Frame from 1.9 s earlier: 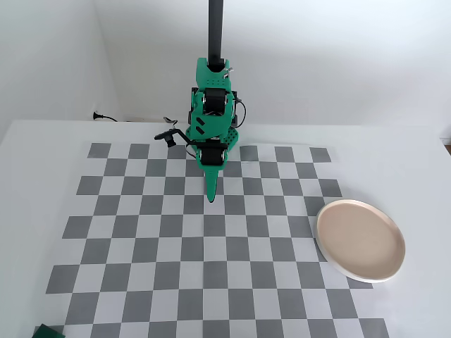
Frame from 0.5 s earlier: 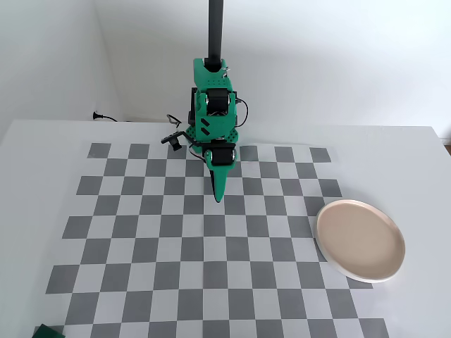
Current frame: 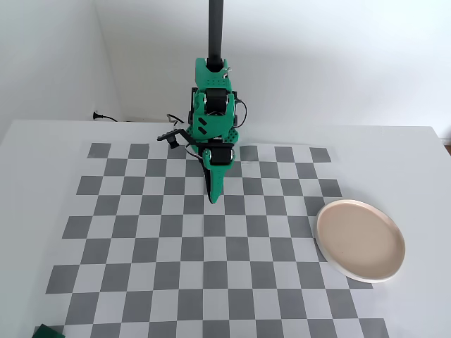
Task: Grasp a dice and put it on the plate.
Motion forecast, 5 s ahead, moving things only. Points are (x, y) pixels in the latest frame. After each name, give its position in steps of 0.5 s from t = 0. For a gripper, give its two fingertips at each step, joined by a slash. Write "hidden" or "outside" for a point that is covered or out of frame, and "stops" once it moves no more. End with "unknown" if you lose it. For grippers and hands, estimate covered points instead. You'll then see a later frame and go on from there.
gripper: (211, 204)/(212, 205) (216, 185)/(216, 185) (206, 192)/(206, 192) (186, 226)/(192, 226) (123, 265)/(147, 274) (46, 275)/(64, 294) (27, 298)/(49, 323) (26, 315)/outside (29, 326)/outside (33, 330)/outside (34, 333)/outside

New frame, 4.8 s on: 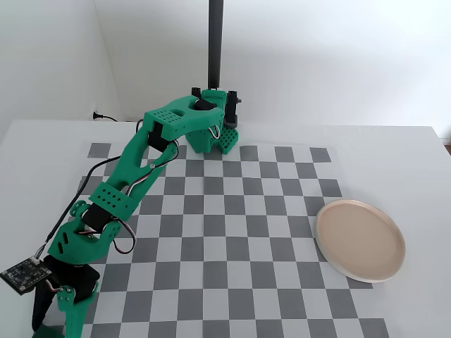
dark green dice: (48, 336) (51, 336) (54, 337) (58, 337) (63, 331) (126, 297) (199, 262) (258, 244) (306, 226) (328, 214) (343, 221)
gripper: (33, 333)/outside (32, 336)/outside (30, 337)/outside outside (60, 335)/outside (119, 302)/(136, 309) (191, 270)/(209, 272) (253, 255)/(269, 252) (302, 235)/(315, 228) (325, 224)/(333, 215) (335, 230)/(345, 222)

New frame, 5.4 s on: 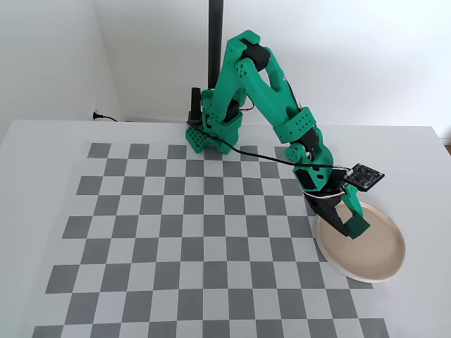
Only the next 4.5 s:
dark green dice: (357, 226) (364, 235) (370, 243) (376, 250) (380, 255) stops
gripper: (348, 235)/(358, 226) (356, 241)/(374, 227) (344, 239)/(361, 227) (317, 224)/(317, 224) (257, 220)/(257, 220) (225, 211)/(225, 211) (212, 212)/(212, 212) (210, 205)/(210, 205) stops

